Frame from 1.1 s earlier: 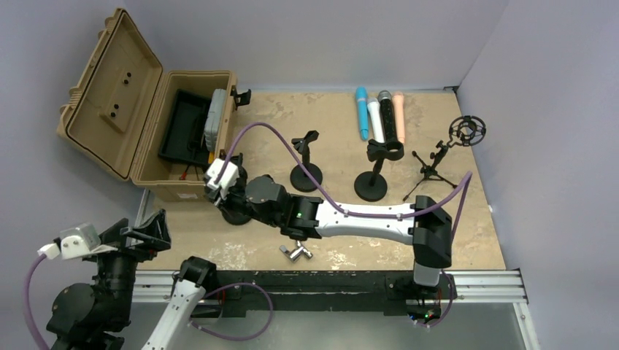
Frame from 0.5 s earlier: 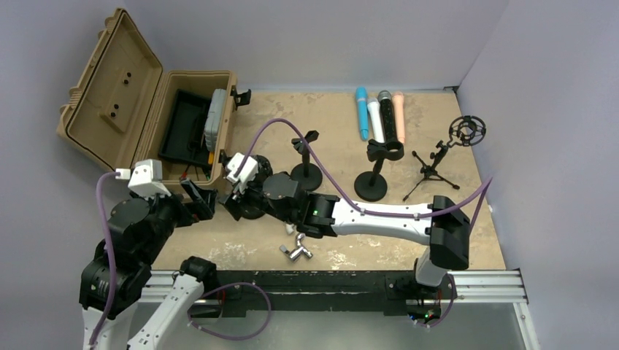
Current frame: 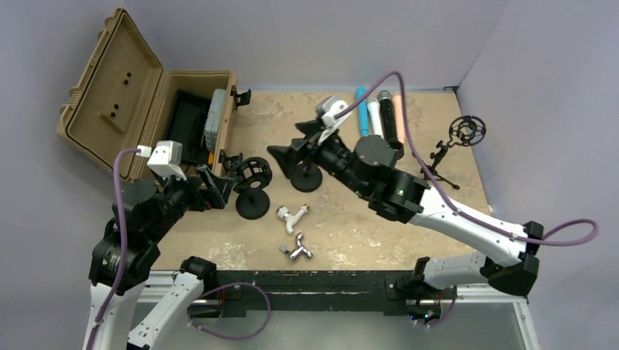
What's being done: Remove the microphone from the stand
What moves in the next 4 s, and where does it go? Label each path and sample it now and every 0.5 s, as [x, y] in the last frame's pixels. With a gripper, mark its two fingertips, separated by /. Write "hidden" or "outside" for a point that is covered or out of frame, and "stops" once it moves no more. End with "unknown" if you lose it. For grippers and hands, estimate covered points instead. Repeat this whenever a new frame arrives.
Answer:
robot's left gripper: [205, 177]/[234, 179] [215, 169]/[242, 170] [209, 153]/[236, 146] [219, 170]/[237, 158] [223, 170]/[237, 162] [226, 179]/[238, 172] [224, 187]/[238, 178] [208, 158]/[230, 150] [202, 148]/[225, 150]
robot's right gripper: [268, 147]/[294, 124] [289, 150]/[316, 132] [293, 155]/[320, 137] [293, 156]/[320, 138] [291, 155]/[317, 138] [288, 159]/[313, 141] [287, 161]/[312, 143] [313, 141]/[345, 136] [384, 118]/[417, 124]

